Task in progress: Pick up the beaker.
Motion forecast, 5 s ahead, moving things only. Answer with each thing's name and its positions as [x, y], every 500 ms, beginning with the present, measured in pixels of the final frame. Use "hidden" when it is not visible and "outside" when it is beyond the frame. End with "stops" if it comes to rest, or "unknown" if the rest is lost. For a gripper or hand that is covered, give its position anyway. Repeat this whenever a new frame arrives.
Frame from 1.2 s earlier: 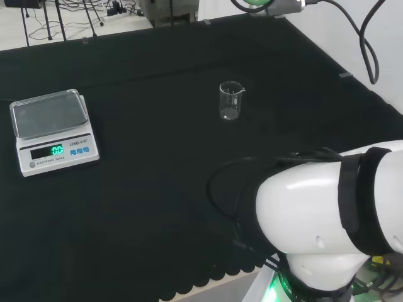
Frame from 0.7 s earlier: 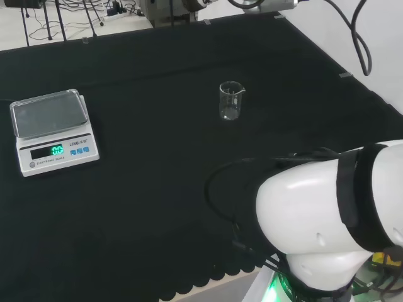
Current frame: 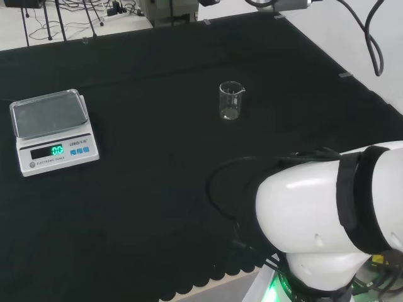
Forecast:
robot's hand: outside outside [222, 15] [220, 34] [224, 50] [226, 69] [226, 82] [224, 85] [224, 94] [226, 100] [221, 101]

